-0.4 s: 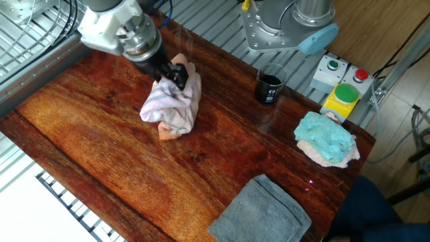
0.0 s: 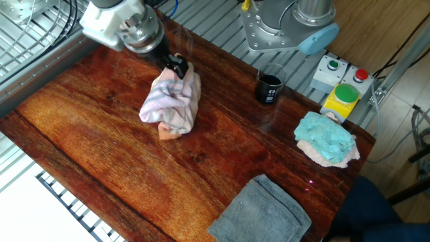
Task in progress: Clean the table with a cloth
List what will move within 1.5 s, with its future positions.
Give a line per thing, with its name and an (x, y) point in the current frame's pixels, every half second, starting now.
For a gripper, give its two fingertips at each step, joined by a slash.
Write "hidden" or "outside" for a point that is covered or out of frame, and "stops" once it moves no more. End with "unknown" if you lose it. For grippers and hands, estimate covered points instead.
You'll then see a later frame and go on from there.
gripper: (182, 76)/(164, 68) (180, 67)/(165, 59) (173, 63)/(166, 58) (159, 59)/(159, 59)

